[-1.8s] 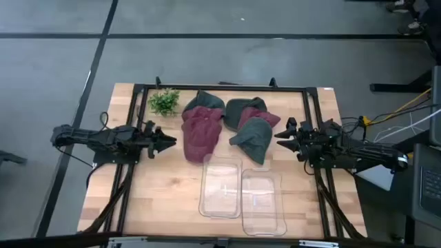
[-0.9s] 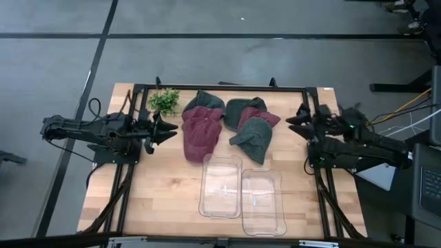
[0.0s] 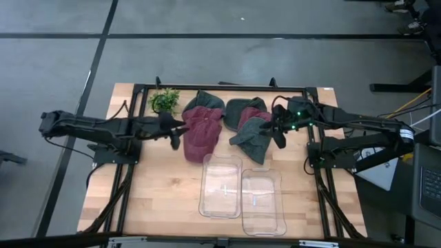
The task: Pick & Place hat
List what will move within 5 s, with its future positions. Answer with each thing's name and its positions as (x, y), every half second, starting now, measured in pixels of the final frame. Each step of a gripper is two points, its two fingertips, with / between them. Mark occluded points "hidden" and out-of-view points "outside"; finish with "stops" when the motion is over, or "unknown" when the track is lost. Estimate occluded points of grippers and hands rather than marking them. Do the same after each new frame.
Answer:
maroon baseball cap: (201, 139) (201, 139) (201, 139) (201, 139) (200, 138) (202, 140) (201, 136) (202, 134) (201, 131) stops
robot's left gripper: (187, 123)/(189, 128) (192, 121)/(194, 127) (192, 116)/(194, 122) (195, 118)/(196, 124) (194, 120)/(194, 123) (195, 118)/(195, 118) (191, 118)/(191, 118) (192, 119)/(192, 119) (193, 117)/(193, 117) (193, 112)/(193, 113) (197, 113)/(197, 113)

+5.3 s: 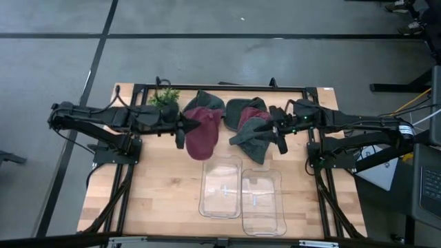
maroon baseball cap: (202, 137) (210, 138) (214, 138) (214, 139) (218, 141) (229, 147) (240, 152) (258, 172) (261, 186) (259, 197) (257, 208)
robot's left gripper: (202, 124)/(202, 124) (213, 143)/(213, 143) (213, 144)/(213, 144) (213, 144)/(213, 144) (214, 142)/(214, 144) (217, 135)/(216, 143) (215, 128)/(214, 138) (214, 131)/(214, 140) stops
robot's right gripper: (254, 138)/(253, 131) (242, 136)/(240, 128) (232, 142)/(229, 134) (230, 143)/(227, 137) (229, 140)/(228, 140) (229, 141)/(229, 141) (243, 142)/(243, 142) (272, 166)/(272, 166) (274, 197)/(274, 197) (268, 210)/(268, 209) (258, 206)/(258, 206)

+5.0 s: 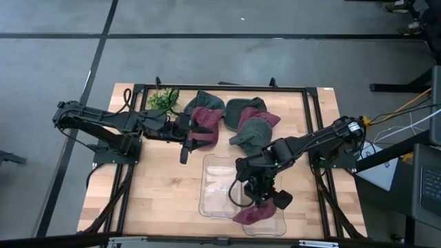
maroon baseball cap: (257, 208) (253, 202) stops
robot's left gripper: (214, 133)/(213, 142) (214, 133)/(213, 142) (214, 133)/(213, 142) (214, 133)/(213, 142) (214, 133)/(213, 142) (213, 137)/(213, 146) (213, 137)/(212, 146) (213, 133)/(213, 141) (208, 122)/(209, 130) (195, 105)/(197, 113) (193, 99)/(195, 105)
robot's right gripper: (258, 206)/(258, 206) (253, 196)/(252, 196) (251, 194)/(250, 194) (254, 194)/(252, 192) (257, 192)/(251, 185) (265, 168)/(260, 161) (270, 139)/(268, 130) (270, 121)/(271, 112) (266, 124)/(269, 117) (265, 119)/(269, 113) (266, 118)/(269, 112)

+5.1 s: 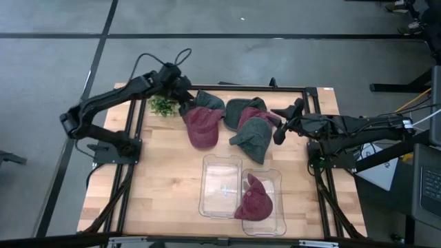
maroon baseball cap: (203, 126) (203, 126) (203, 126) (203, 126) (202, 126) (202, 125) (203, 123) (208, 118) (207, 118) (207, 114) (207, 114)
robot's left gripper: (195, 99)/(197, 105) (198, 105)/(201, 110) (198, 107)/(199, 113) (199, 108)/(200, 114) (198, 108)/(198, 113) (198, 109)/(198, 114) (199, 110)/(199, 110) (203, 99)/(203, 99) stops
robot's right gripper: (266, 116)/(270, 110) (268, 114)/(272, 108) (268, 114)/(272, 108) (263, 133)/(264, 126) (263, 134)/(264, 127) (263, 134)/(264, 127) (263, 134)/(264, 127) (263, 134)/(264, 127) (263, 134)/(264, 127) (263, 133)/(264, 127) (259, 127)/(261, 120)

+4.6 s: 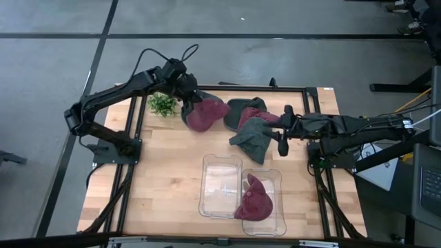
maroon baseball cap: (207, 114) (207, 114) (209, 114) (210, 119) (212, 125) (212, 127) (212, 127) (212, 127) (213, 127) (214, 127) (223, 130)
robot's left gripper: (202, 101)/(202, 101) (203, 100)/(203, 100) (205, 102)/(205, 102) (207, 106)/(207, 106) (207, 113)/(207, 113) (207, 116)/(207, 116) (207, 116)/(207, 116) (207, 116)/(207, 116) (207, 116)/(207, 116) (207, 116)/(207, 116) (204, 108)/(204, 112)
robot's right gripper: (261, 132)/(263, 125) (258, 127)/(260, 120) (252, 127)/(254, 120) (246, 127)/(248, 119) (239, 128)/(241, 121) (233, 130)/(235, 123) (231, 127)/(233, 120) (230, 128)/(232, 121) (228, 128)/(229, 125) (228, 127)/(228, 127) (225, 126)/(225, 125)

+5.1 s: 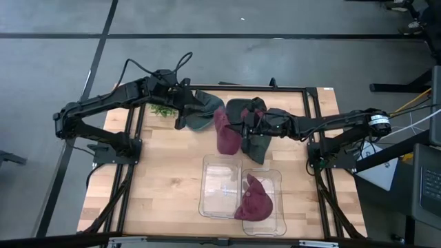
maroon baseball cap: (227, 132) (224, 130) (236, 140) (249, 166) (261, 192) (264, 218) (260, 222) (258, 216) (259, 212) (260, 210) (261, 208)
robot's left gripper: (204, 106)/(203, 112) (195, 95)/(196, 103) (189, 93)/(191, 100) (186, 99)/(188, 106) (184, 102)/(186, 107) (185, 105)/(187, 111) (188, 110)/(190, 116) (188, 111)/(190, 117) (188, 115)/(190, 121) stops
robot's right gripper: (225, 125)/(225, 125) (226, 124)/(226, 124) (239, 134)/(239, 134) (258, 154)/(257, 153) (280, 194)/(280, 194) (282, 226)/(282, 226) (276, 220)/(275, 220) (272, 204)/(272, 204) (269, 195)/(269, 195) (266, 186)/(266, 186) (264, 182)/(263, 181)

